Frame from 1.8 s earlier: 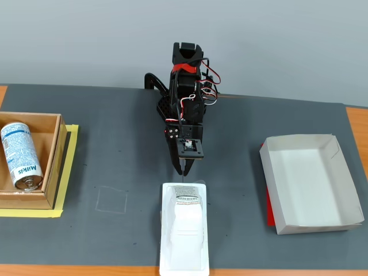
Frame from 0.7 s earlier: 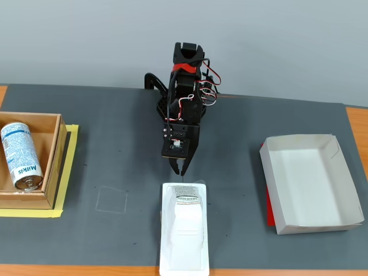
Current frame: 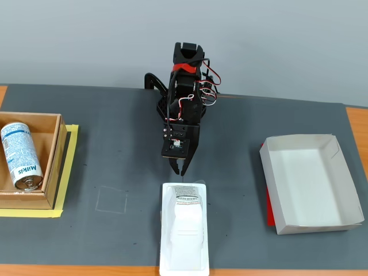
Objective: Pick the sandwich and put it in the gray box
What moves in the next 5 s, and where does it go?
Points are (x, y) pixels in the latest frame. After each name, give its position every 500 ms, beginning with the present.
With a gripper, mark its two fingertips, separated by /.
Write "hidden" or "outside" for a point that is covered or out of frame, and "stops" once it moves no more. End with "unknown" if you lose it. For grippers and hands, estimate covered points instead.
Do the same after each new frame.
gripper: (179, 177)/(179, 177) (179, 177)/(179, 177) (182, 177)/(181, 177) (182, 177)/(182, 177) (185, 176)/(185, 176) (192, 174)/(192, 174) (195, 187)/(195, 187) (191, 196)/(191, 196) (193, 197)/(168, 197) (204, 198)/(180, 200) (203, 207)/(179, 209)

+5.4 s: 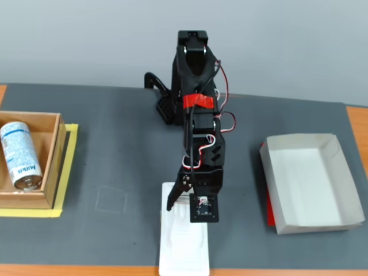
white packaged sandwich: (185, 229) (182, 230) (180, 229) (183, 230) (215, 226) (279, 195) (322, 156) (335, 149) (341, 161) (343, 171) (337, 179)
gripper: (203, 212)/(179, 215) (195, 215)/(171, 216) (192, 216)/(179, 216) (191, 216)/(184, 216) (212, 207)/(206, 208) (277, 171)/(272, 174) (319, 130)/(317, 134) (332, 131)/(330, 135) (336, 143)/(334, 148) (344, 158)/(341, 162) (333, 159)/(331, 164)

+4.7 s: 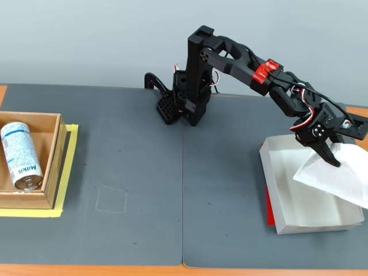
white packaged sandwich: (343, 175) (332, 181) (325, 189) stops
gripper: (343, 158)/(341, 163) (332, 160)/(329, 164) (332, 160)/(326, 173) (332, 160)/(326, 173) (332, 160)/(326, 173) (332, 160)/(326, 173) (332, 160)/(325, 173) (316, 165)/(306, 176) (275, 173)/(261, 182) (235, 176)/(235, 176) (202, 178)/(202, 178)

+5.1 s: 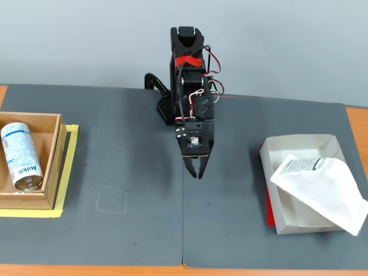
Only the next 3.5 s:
gripper: (198, 178)/(198, 178) (189, 177)/(189, 177) (188, 174)/(188, 174) stops

